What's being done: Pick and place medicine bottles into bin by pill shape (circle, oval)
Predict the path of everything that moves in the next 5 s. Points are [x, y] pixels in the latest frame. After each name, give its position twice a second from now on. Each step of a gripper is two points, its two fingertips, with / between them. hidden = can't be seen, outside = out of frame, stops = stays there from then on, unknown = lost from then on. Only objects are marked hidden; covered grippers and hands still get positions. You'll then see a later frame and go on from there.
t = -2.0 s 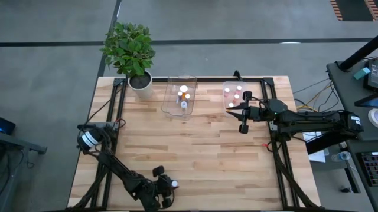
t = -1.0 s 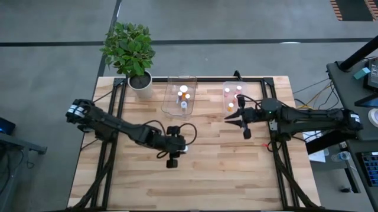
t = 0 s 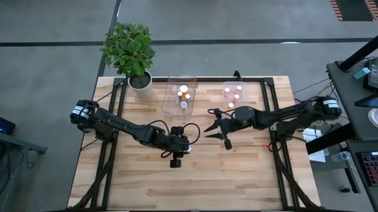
small white-capped medicine bottle: [188, 150] [189, 149] [190, 148] [191, 147] [191, 146] [191, 144] [199, 124] [213, 110] [230, 103] [239, 100] [240, 102]
robot's left gripper: [189, 149]/[189, 152] [189, 147]/[189, 151] [191, 146]/[191, 150] [192, 145]/[192, 149] [192, 145]/[192, 149] [187, 142]/[187, 150] [181, 140]/[181, 149] [180, 137]/[180, 145] [179, 135]/[179, 143] [180, 131]/[180, 139] [180, 130]/[180, 139]
robot's right gripper: [205, 136]/[204, 132] [196, 147]/[193, 139] [192, 149]/[190, 141] [191, 149]/[188, 141] [190, 147]/[189, 143] [190, 146]/[189, 142] [194, 128]/[194, 124] [214, 101]/[216, 98] [232, 95]/[235, 93] [238, 99]/[241, 98] [239, 100]/[242, 98]

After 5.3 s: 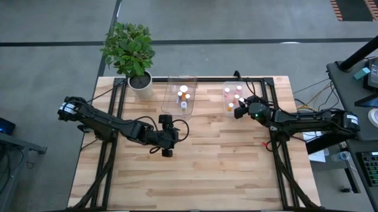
robot's left gripper: [180, 130]/[180, 138] [180, 130]/[180, 138] [180, 128]/[180, 136] [163, 116]/[163, 117] [148, 115]/[148, 115] [148, 119]/[148, 119] [150, 121]/[150, 121] stops
robot's right gripper: [238, 100]/[242, 99] [237, 101]/[243, 98] [225, 103]/[229, 98] [228, 107]/[230, 101] [240, 109]/[241, 104] [240, 113]/[240, 110] [238, 114]/[238, 113] stops

